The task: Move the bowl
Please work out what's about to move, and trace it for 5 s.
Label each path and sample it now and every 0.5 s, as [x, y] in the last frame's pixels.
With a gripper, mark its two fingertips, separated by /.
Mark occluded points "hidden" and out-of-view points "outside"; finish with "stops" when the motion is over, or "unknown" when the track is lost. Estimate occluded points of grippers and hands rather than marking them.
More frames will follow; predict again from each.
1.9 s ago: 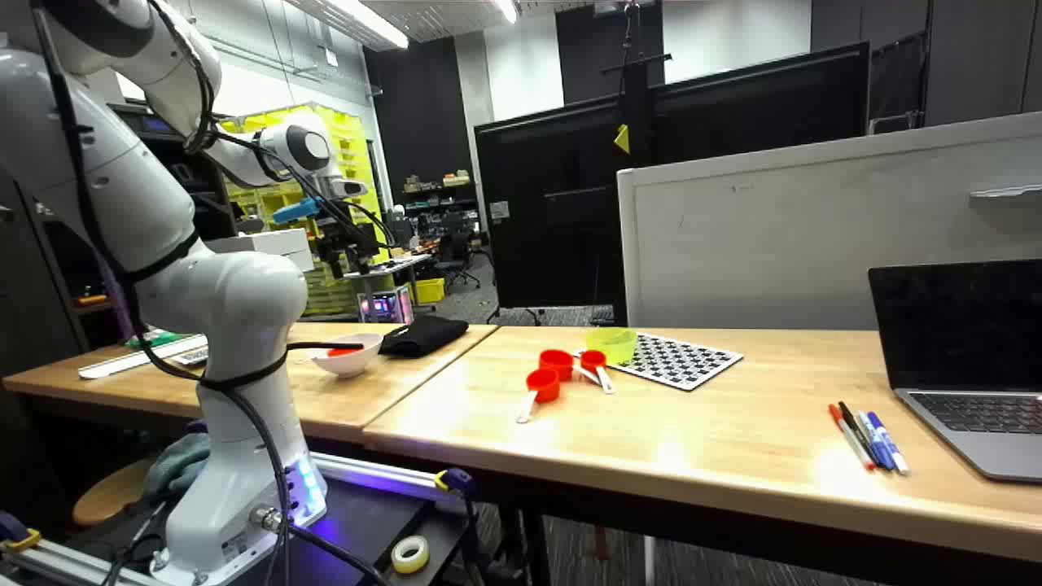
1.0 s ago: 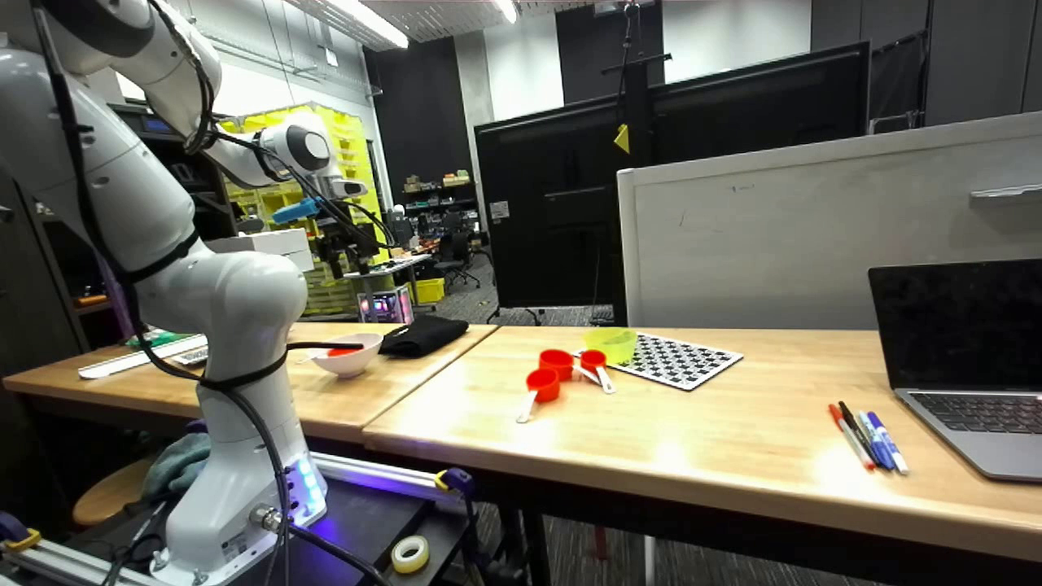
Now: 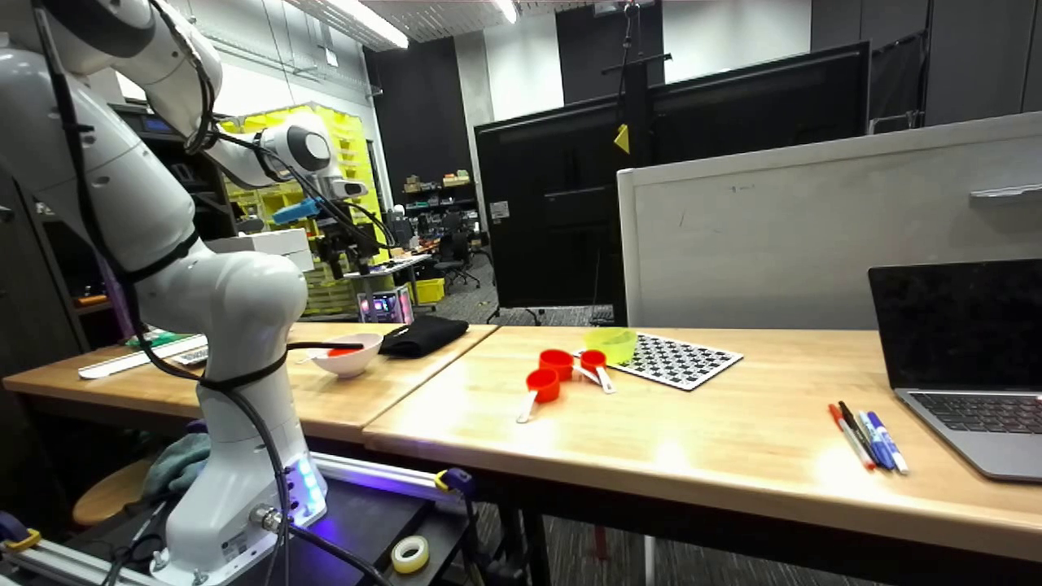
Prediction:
gripper: [366, 275]/[342, 279] [363, 286]/[339, 289] [360, 304]/[336, 304] [361, 320]/[338, 317] [348, 334]/[328, 331] [349, 342]/[329, 340] [356, 349]/[337, 345] [360, 347]/[341, 344] [364, 354]/[346, 351] stops

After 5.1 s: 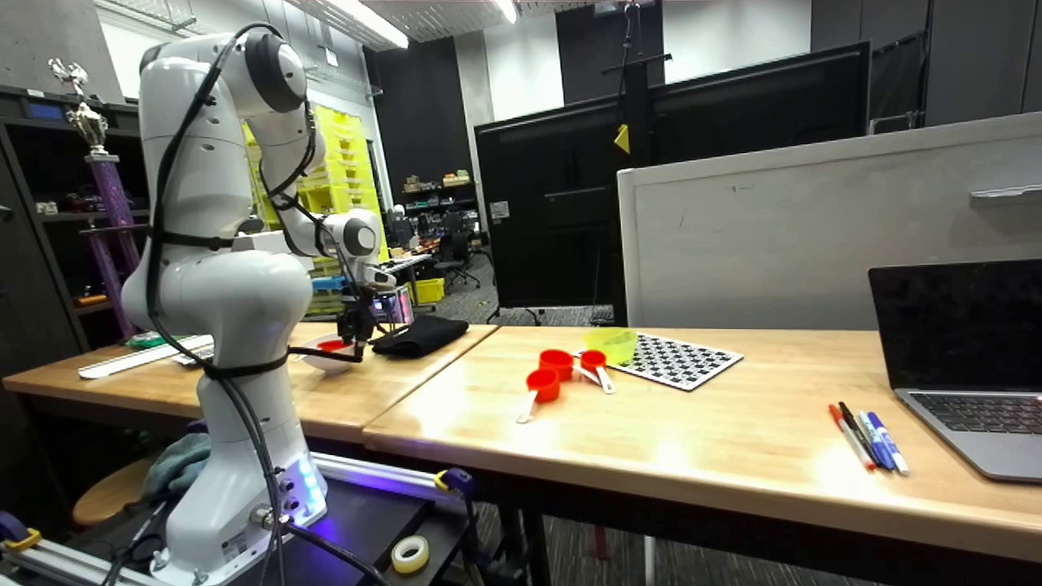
white bowl: [331, 353] [332, 349] [331, 344] [328, 336] [327, 322] [334, 293] [348, 259] [379, 249] [409, 251] [433, 269] [451, 293]
red measuring cup with white handle: [327, 347] [327, 339] [326, 332] [321, 327] [319, 313] [325, 284] [338, 249] [372, 235] [402, 234] [428, 253] [450, 279]
gripper: [360, 356]/[348, 354] [358, 349]/[352, 348] [353, 338]/[350, 338] [344, 326]/[342, 326] [342, 316]/[341, 316] [347, 285]/[346, 285] [364, 245]/[362, 245] [403, 229]/[400, 229] [438, 237]/[435, 237] [463, 262]/[460, 261] [483, 287]/[480, 286]

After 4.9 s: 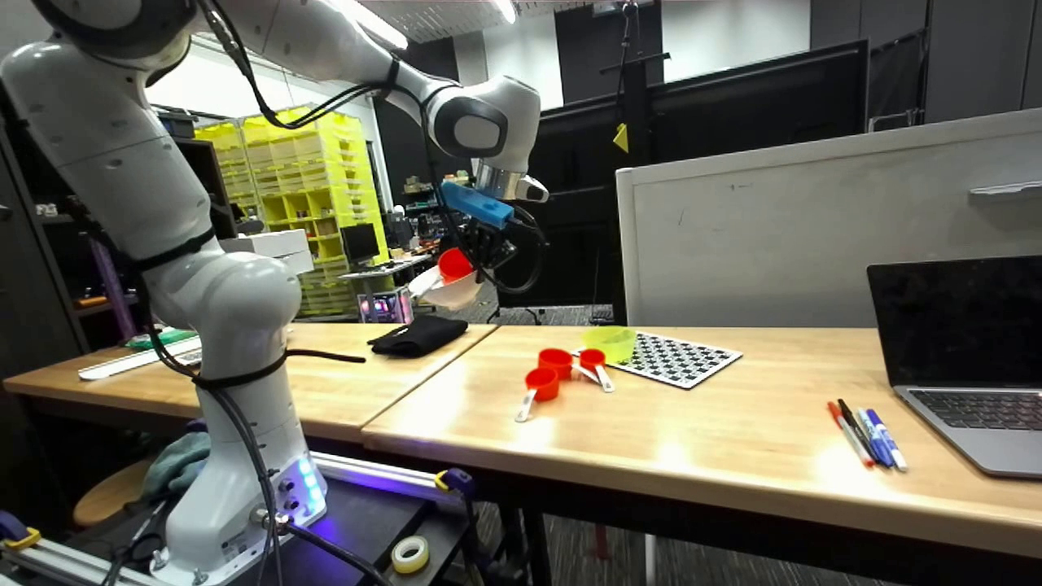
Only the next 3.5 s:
white bowl: [448, 286] [462, 309] [475, 332] [485, 352] [492, 359] stops
red measuring cup with white handle: [446, 272] [462, 297] [477, 322] [485, 341] [488, 353] stops
gripper: [479, 282]/[475, 280] [496, 306]/[493, 304] [508, 337]/[505, 335] [517, 357]/[514, 355] [523, 366]/[512, 358] [533, 364]/[507, 344] [537, 341]/[505, 325] [506, 315]/[476, 305]

